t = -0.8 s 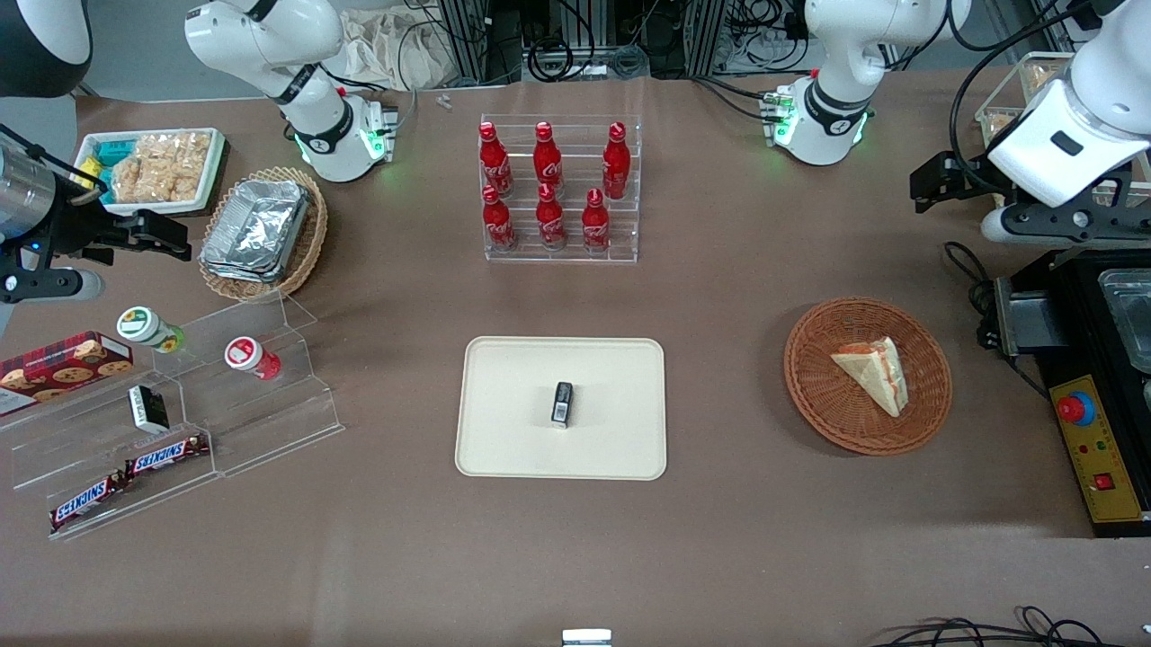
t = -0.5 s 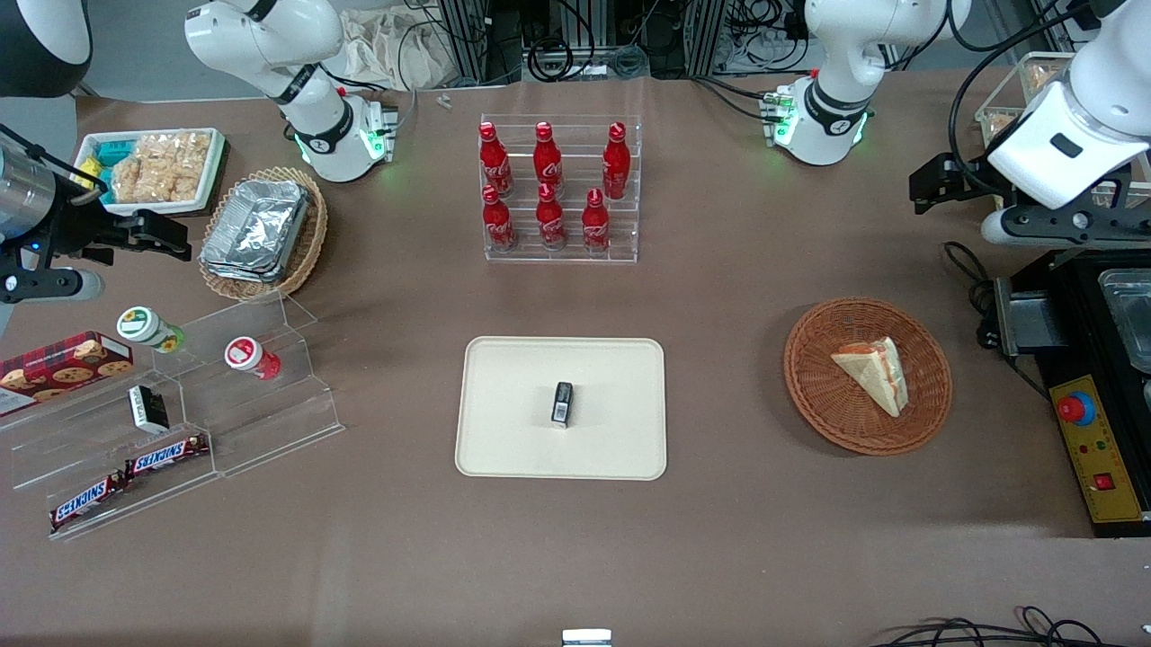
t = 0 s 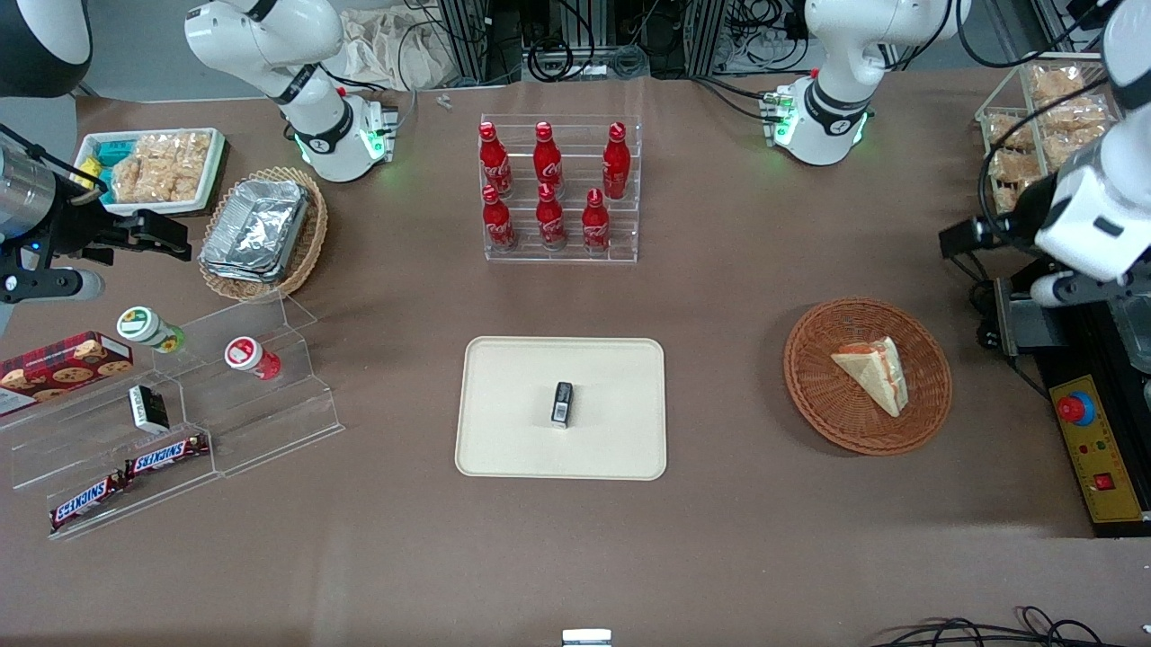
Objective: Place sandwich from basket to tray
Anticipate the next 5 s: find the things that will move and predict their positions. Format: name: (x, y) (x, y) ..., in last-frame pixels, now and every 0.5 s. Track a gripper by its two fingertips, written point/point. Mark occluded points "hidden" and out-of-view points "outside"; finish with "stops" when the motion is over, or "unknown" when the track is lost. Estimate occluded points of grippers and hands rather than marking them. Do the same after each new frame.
triangular sandwich: (874, 372) (874, 372) (874, 372) (874, 372) (841, 354) (807, 335) (734, 339) (655, 364) (642, 394) stops
gripper: (944, 260)/(1015, 248) (898, 338)/(950, 314) (871, 371)/(912, 343) (866, 376)/(895, 354) (890, 364)/(903, 353) (849, 313)/(861, 309) (711, 321)/(723, 320) (650, 350)/(661, 349) (640, 385)/(651, 386) (623, 390)/(668, 391) (658, 370)/(713, 364)

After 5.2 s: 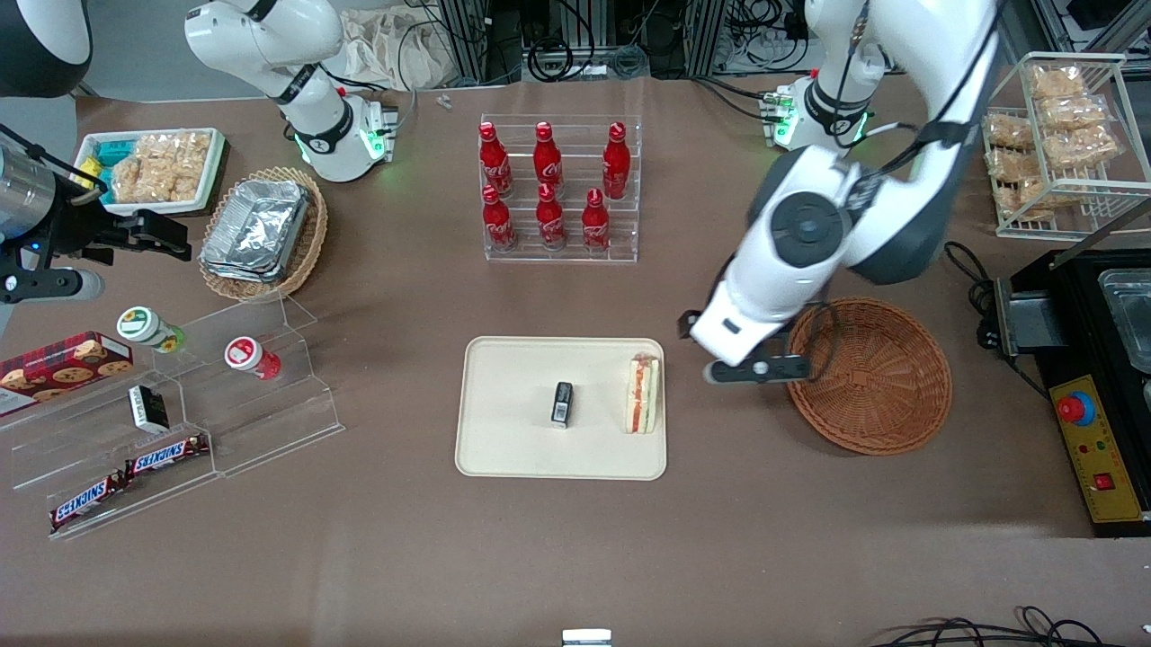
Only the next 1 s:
gripper: (694, 347)/(752, 343) (831, 280)/(899, 280) (924, 219)/(998, 221)

